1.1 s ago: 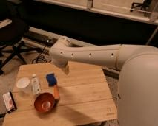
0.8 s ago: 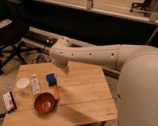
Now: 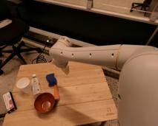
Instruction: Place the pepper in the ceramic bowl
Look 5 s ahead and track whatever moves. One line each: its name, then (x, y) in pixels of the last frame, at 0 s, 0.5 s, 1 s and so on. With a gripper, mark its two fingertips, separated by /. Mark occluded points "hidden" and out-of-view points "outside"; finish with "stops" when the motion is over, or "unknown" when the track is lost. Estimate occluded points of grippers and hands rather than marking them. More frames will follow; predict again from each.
robot's right gripper: (65, 73)/(50, 64) (65, 73)/(50, 64) (65, 73)/(50, 64) (65, 73)/(50, 64) (65, 73)/(50, 64) (67, 71)/(50, 69) (65, 75)/(48, 79) (64, 77)/(47, 82) (66, 81)/(50, 86) (64, 87)/(49, 92) (60, 88)/(51, 91)

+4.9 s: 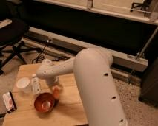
orange pepper: (57, 92) (57, 93) (58, 93) (58, 92) (58, 91) (58, 90) (55, 88) (51, 90) (49, 92) (46, 94) (45, 95)
robot's right gripper: (61, 87)/(50, 91) (56, 89)/(54, 90) (56, 89)/(55, 90) (57, 89)/(56, 89) (57, 88)/(56, 89) (56, 87)/(55, 87) (53, 83)/(52, 83) (49, 85)/(48, 86) (44, 91)/(42, 92) (43, 90)/(37, 92) (49, 86)/(32, 92)

